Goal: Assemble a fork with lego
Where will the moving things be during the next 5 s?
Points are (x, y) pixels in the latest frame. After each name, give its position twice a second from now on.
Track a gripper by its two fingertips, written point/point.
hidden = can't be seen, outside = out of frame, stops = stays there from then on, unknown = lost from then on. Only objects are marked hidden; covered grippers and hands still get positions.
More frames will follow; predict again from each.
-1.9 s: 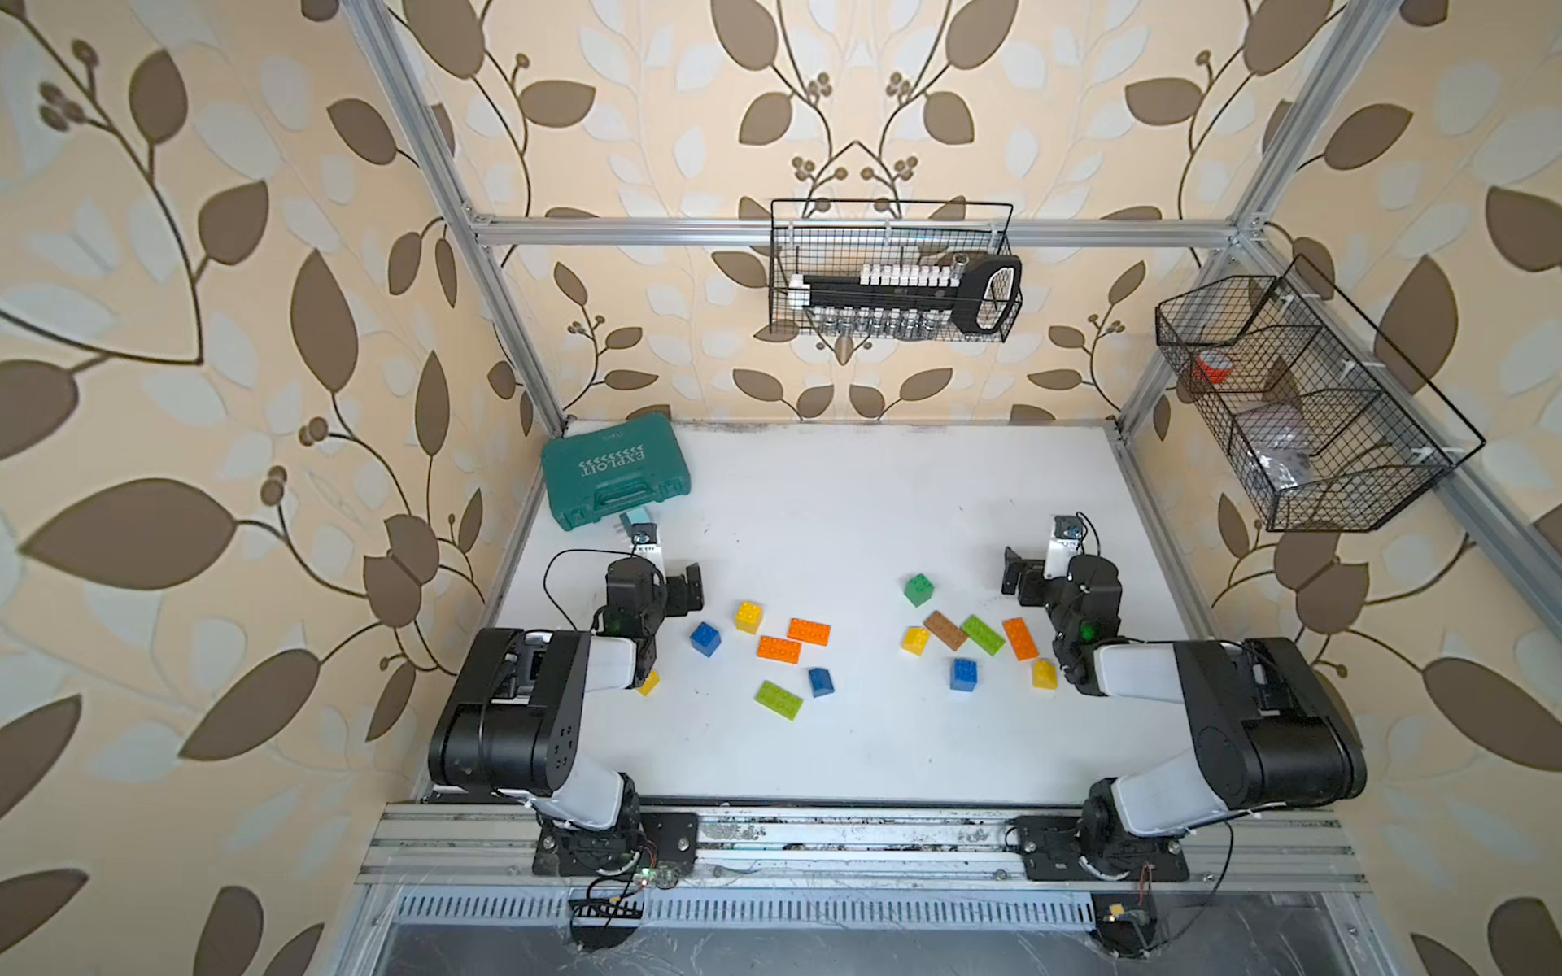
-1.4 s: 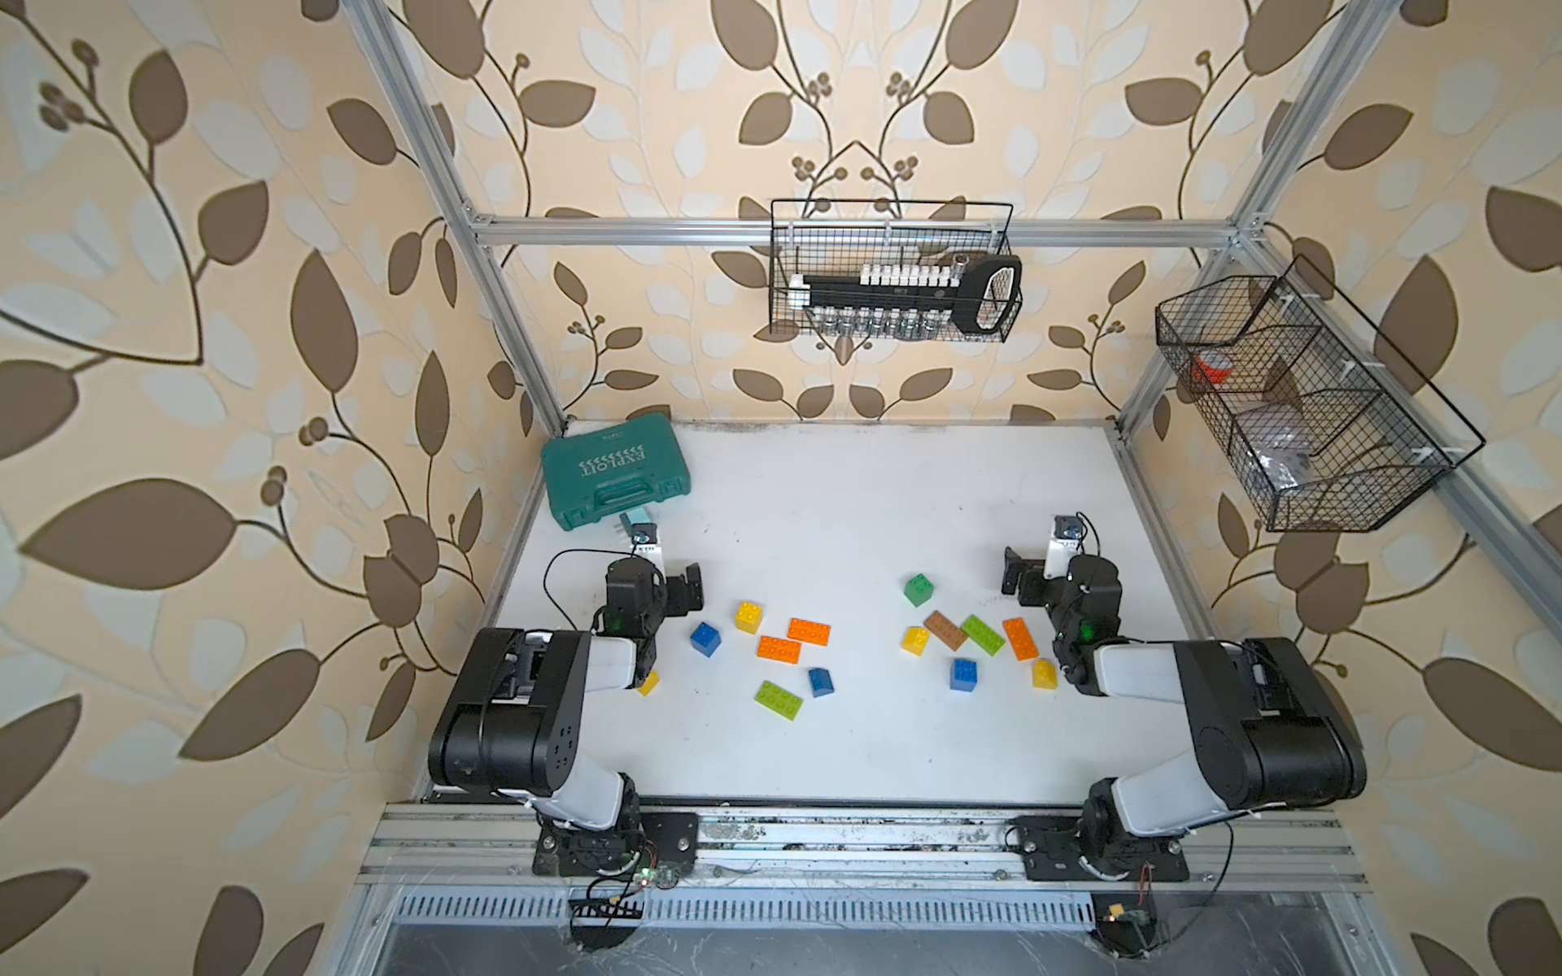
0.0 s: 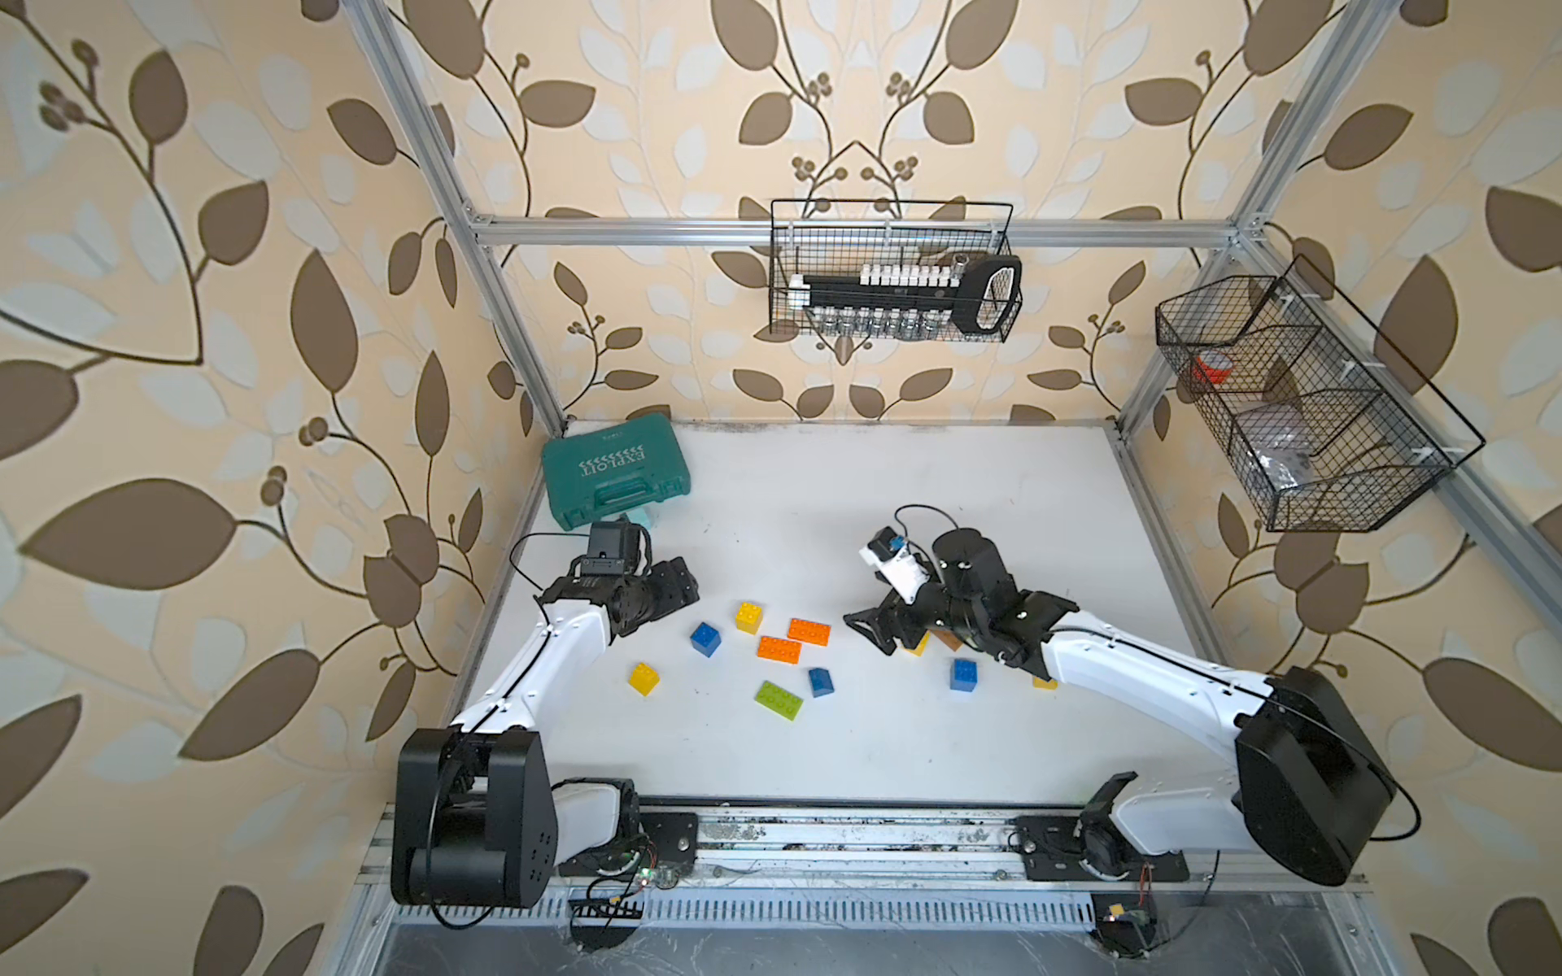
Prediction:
blue square lego brick: (705, 637) (705, 637) (705, 644) (720, 649) (741, 630) (740, 619) (728, 627) stops
robot's left gripper: (648, 607)/(693, 584) (669, 650)/(706, 622) (688, 657)/(720, 635) (709, 650)/(727, 642) (745, 638)/(763, 635) (735, 609)/(753, 608) (724, 628)/(744, 627) (710, 628)/(751, 620) (700, 621)/(740, 607) (692, 623)/(731, 604) (683, 623)/(717, 597)
robot's right gripper: (847, 620)/(878, 578) (807, 652)/(829, 603) (805, 659)/(825, 613) (806, 661)/(826, 619) (811, 663)/(830, 621) (817, 667)/(835, 624) (804, 662)/(818, 619) (794, 670)/(801, 638) (809, 668)/(819, 638) (790, 672)/(800, 639) (790, 662)/(795, 640)

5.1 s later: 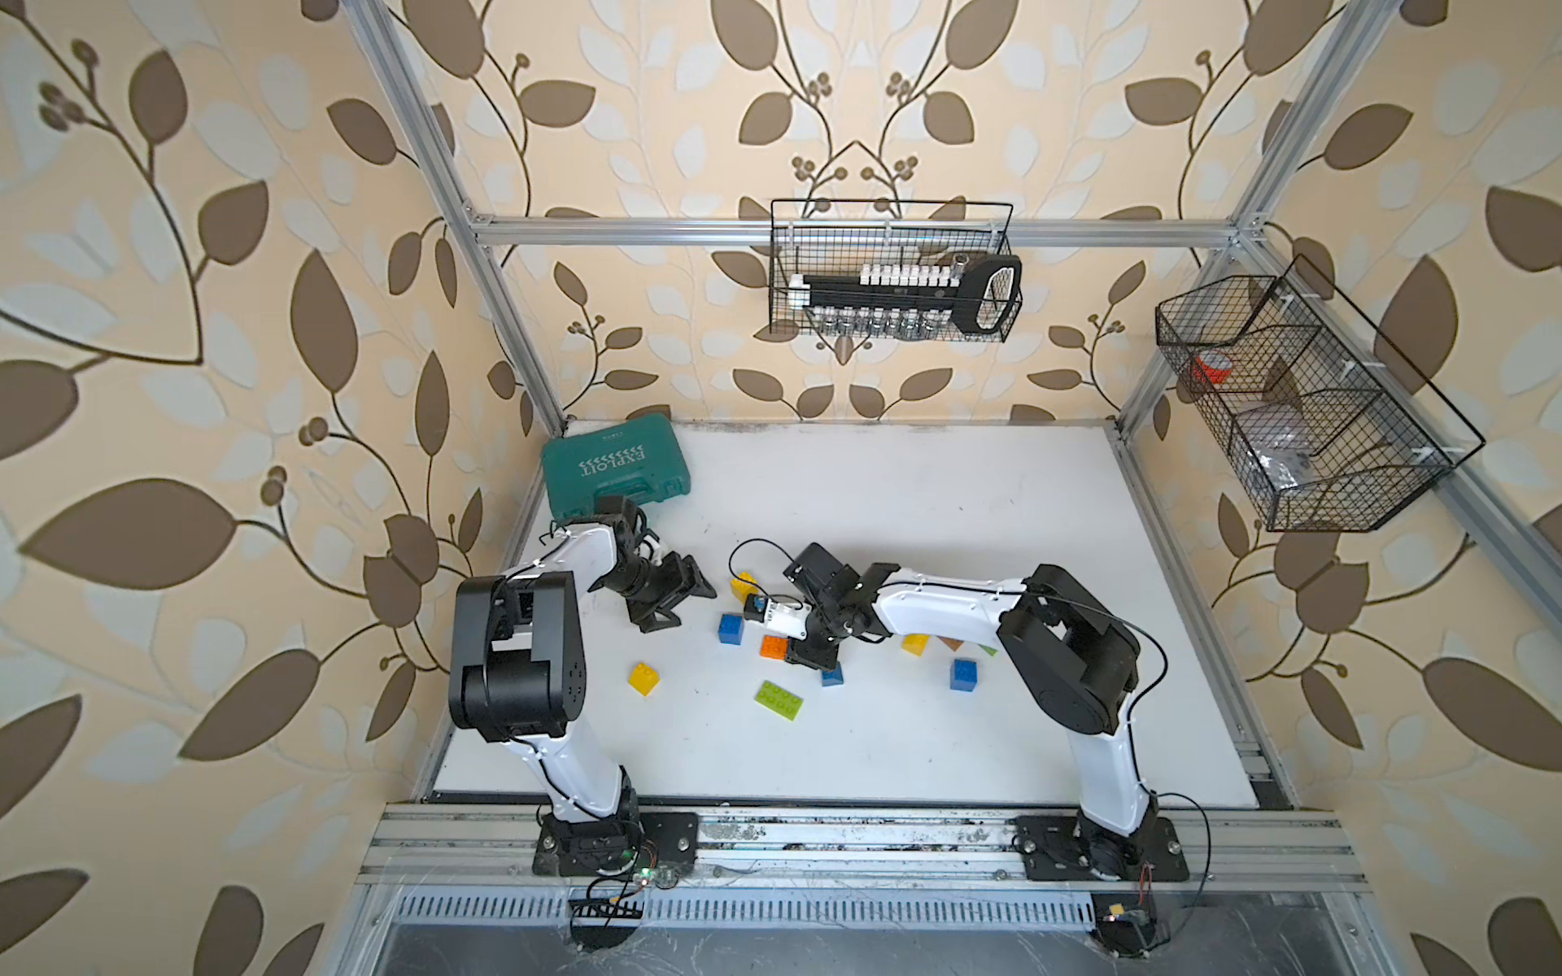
orange long lego brick: (781, 649) (764, 639) (748, 628) (734, 620) stops
robot's left gripper: (682, 621)/(715, 595) (678, 615)/(706, 585) (680, 616)/(701, 584) (688, 618)/(700, 589) (694, 624)/(703, 597) (703, 630)/(711, 604) (703, 629)/(712, 601) (704, 624)/(713, 597) (709, 620)/(717, 595) stops
robot's right gripper: (789, 660)/(793, 642) (777, 653)/(780, 636) (748, 621)/(752, 604) (740, 632)/(745, 616) stops

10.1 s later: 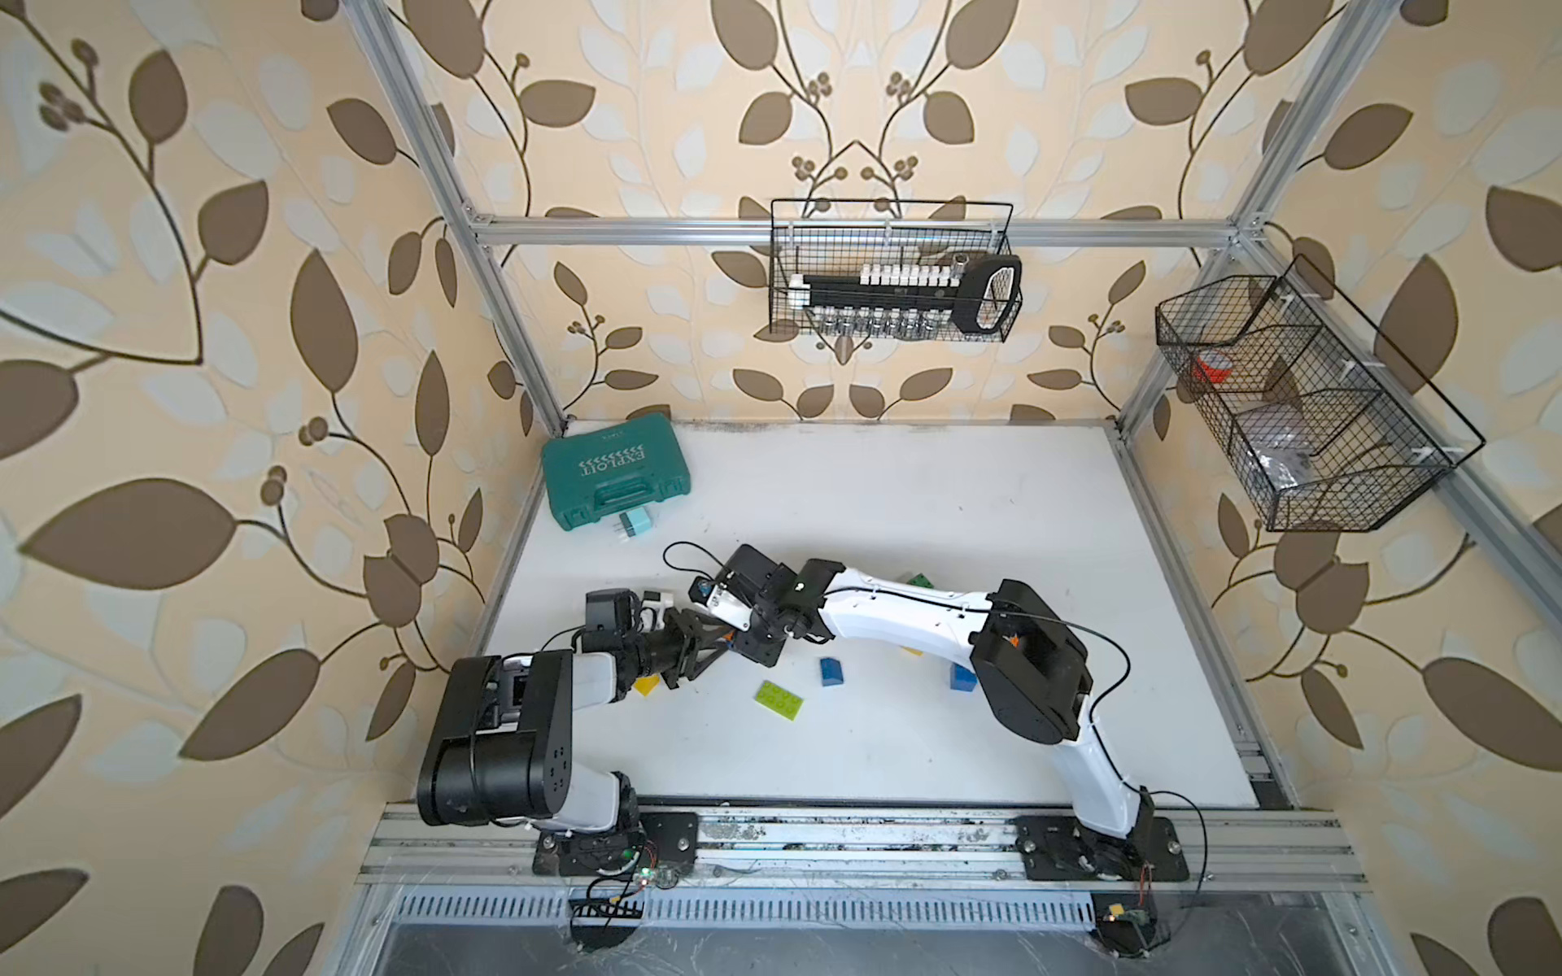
robot's left gripper: (726, 648)/(732, 629) (723, 654)/(731, 627) (709, 633)/(718, 600) (697, 628)/(709, 589) (694, 633)/(708, 590) (695, 629)/(709, 589) (698, 631)/(711, 592) (699, 632)/(711, 594) (710, 636)/(720, 606) (726, 648)/(734, 625) (729, 646)/(735, 628)
robot's right gripper: (744, 644)/(751, 627) (747, 640)/(754, 624) (761, 634)/(764, 617) (753, 641)/(754, 618) (752, 643)/(753, 610) (799, 626)/(800, 591) (802, 639)/(801, 609) (795, 633)/(795, 615) (797, 619)/(799, 602) (761, 625)/(766, 608) (757, 638)/(764, 622)

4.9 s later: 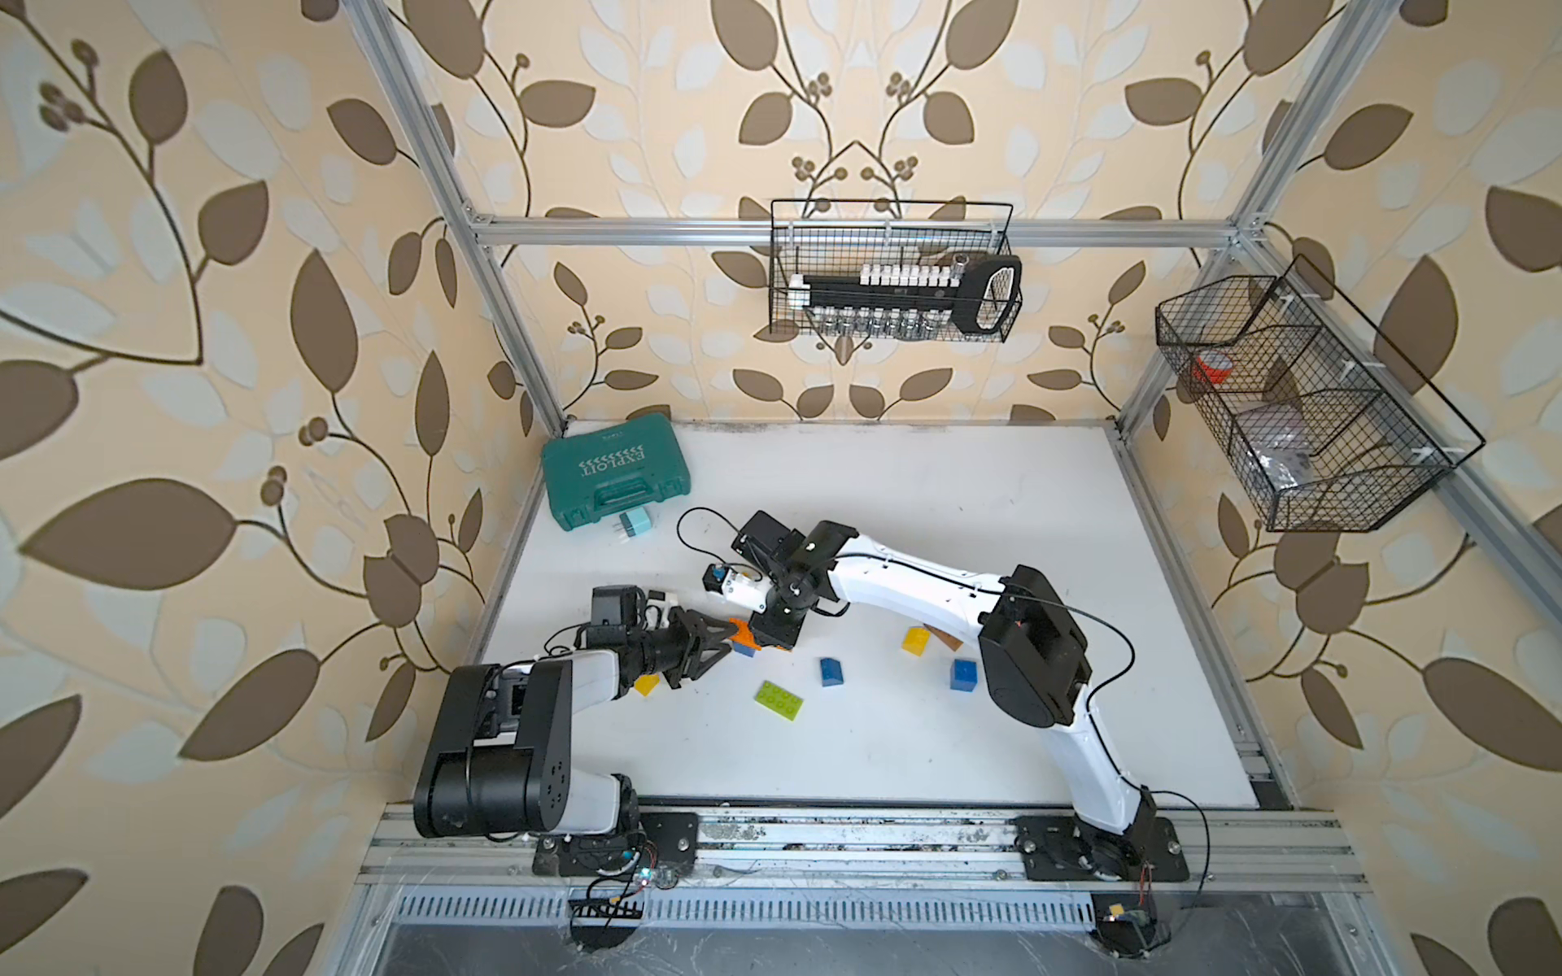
robot's right gripper: (759, 640)/(766, 625) (751, 633)/(758, 617) (749, 638)/(758, 623) (746, 642)/(754, 627) (751, 642)/(759, 626) (751, 643)/(759, 627) (757, 637)/(763, 620) (774, 631)/(775, 612) (779, 648)/(779, 615) (778, 639)/(782, 595) (785, 701)/(802, 654)

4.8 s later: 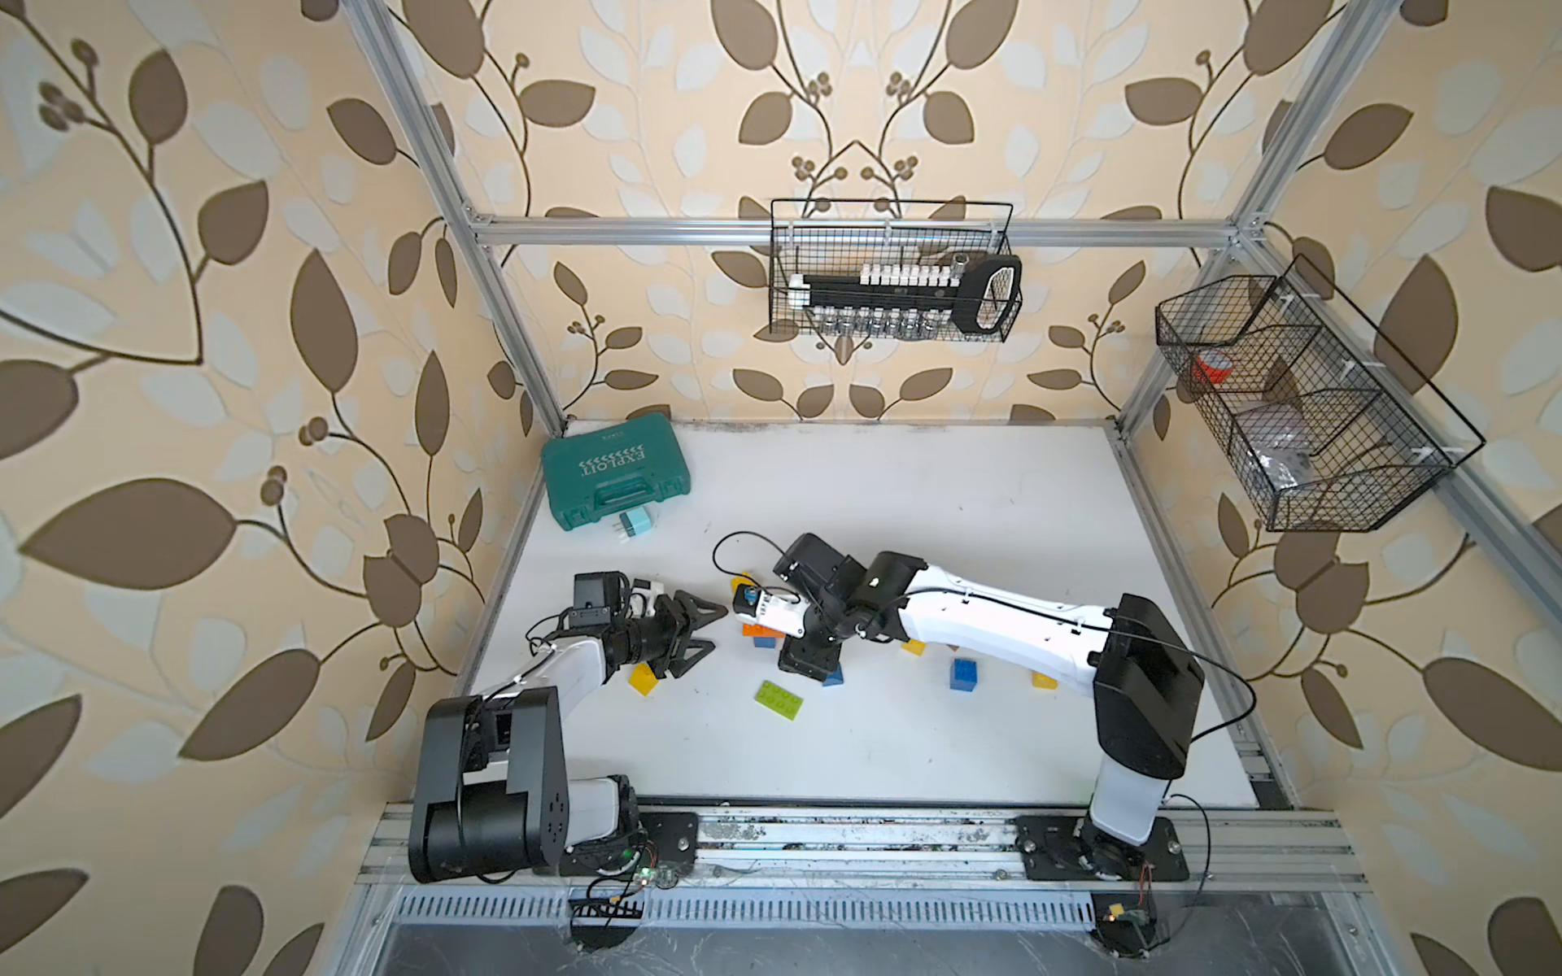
lime green long lego brick: (779, 698) (779, 698) (779, 698) (779, 699) (779, 695) (777, 663) (742, 611) (742, 614) stops
robot's left gripper: (713, 644)/(725, 611) (702, 644)/(718, 610) (695, 648)/(714, 614) (692, 647)/(710, 612) (687, 642)/(704, 607) (695, 636)/(708, 601) (682, 623)/(691, 585) stops
robot's right gripper: (784, 667)/(795, 622) (782, 711)/(805, 664) (787, 722)/(806, 685) (786, 721)/(803, 689) (785, 715)/(796, 694) (789, 680)/(796, 661) (747, 626)/(751, 607) stops

